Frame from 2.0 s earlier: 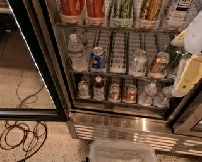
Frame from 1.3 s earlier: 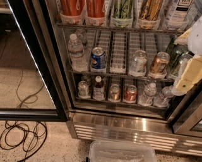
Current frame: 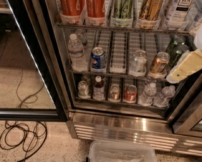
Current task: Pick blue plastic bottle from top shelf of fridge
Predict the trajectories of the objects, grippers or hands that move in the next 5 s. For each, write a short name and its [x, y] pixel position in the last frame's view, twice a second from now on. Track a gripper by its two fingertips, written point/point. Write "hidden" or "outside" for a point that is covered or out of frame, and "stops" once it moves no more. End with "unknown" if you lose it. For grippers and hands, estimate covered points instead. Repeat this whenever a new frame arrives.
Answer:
robot gripper: [169, 80]/[190, 32] [168, 79]/[197, 35] [165, 73]/[197, 29] [159, 64]/[196, 22] [150, 54]/[194, 16] [147, 48]/[194, 11] [147, 45]/[194, 9] [142, 36]/[195, 10] [142, 25]/[193, 8] [144, 21]/[193, 7] [145, 17]/[192, 7]

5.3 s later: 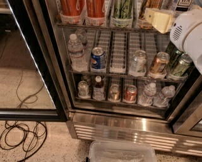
robot gripper: [146, 14]/[192, 7] [149, 14]/[193, 7] [151, 11]/[194, 5] [154, 7]/[196, 3] [158, 5]/[197, 2] [162, 4]/[198, 1] [163, 4]/[198, 2] [166, 5]/[195, 4] [166, 5]/[192, 5] [165, 5]/[191, 6] [165, 5]/[190, 7]

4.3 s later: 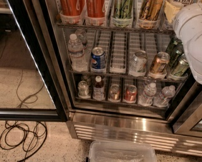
blue-labeled plastic tea bottle: [181, 6] [181, 5] [181, 5] [182, 4] [182, 2] [182, 0] [180, 0] [178, 0] [177, 0] [177, 0] [175, 2]
robot gripper: [165, 5]/[191, 6] [165, 5]/[190, 7] [164, 6]/[190, 7] [165, 5]/[191, 6] [167, 2]/[192, 3] [168, 0]/[193, 0] [166, 0]/[191, 0] [162, 0]/[188, 1] [161, 0]/[188, 2] [160, 2]/[187, 4] [157, 5]/[185, 7]

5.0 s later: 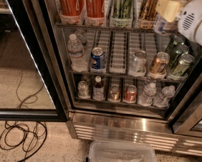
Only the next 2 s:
blue-labeled plastic tea bottle: [175, 2] [173, 10] [171, 19] [168, 31] [164, 44]
robot gripper: [157, 5]/[185, 7] [154, 15]/[182, 17] [151, 26]/[179, 27] [148, 38]/[176, 38] [145, 52]/[172, 52]

